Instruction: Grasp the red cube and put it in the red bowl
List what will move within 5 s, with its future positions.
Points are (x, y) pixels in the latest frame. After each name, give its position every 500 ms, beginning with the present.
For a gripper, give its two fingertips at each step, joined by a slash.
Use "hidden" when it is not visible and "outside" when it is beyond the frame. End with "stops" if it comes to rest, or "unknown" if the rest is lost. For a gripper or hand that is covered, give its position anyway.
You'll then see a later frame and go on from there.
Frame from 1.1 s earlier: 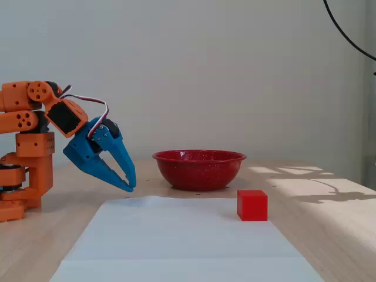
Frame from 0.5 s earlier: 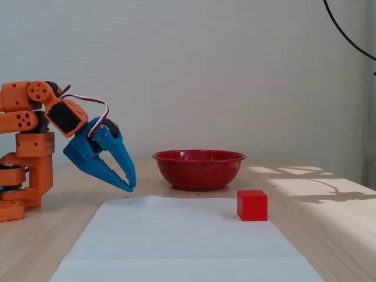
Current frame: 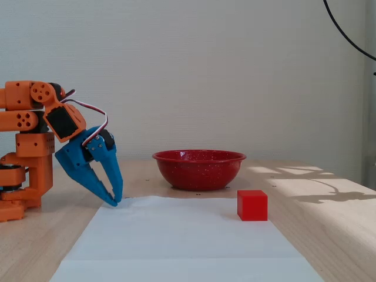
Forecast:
red cube: (253, 206) (253, 206) (253, 206) (253, 206) (253, 206) (253, 206) (253, 206) (253, 206) (253, 206) (253, 206) (238, 205)
blue gripper: (116, 206)/(119, 202) (113, 175)/(117, 170) (130, 142)/(141, 139) (167, 142)/(173, 140) (193, 163)/(230, 159) (207, 178)/(281, 152) (215, 196)/(287, 170) (217, 203)/(289, 178) (219, 207)/(290, 183) (223, 212)/(290, 191) (221, 212)/(258, 207)

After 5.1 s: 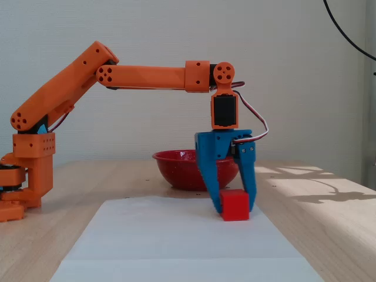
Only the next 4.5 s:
red cube: (234, 205) (228, 161) (222, 117) (208, 107) (192, 105) hidden hidden hidden hidden hidden
blue gripper: (220, 212)/(250, 211) (215, 170)/(244, 166) (210, 128)/(237, 121) (197, 117)/(221, 108) (183, 114)/(202, 105) (184, 107)/(195, 100) (184, 100)/(187, 96) (161, 118)/(164, 113) (148, 158)/(151, 153) (147, 177)/(148, 172)

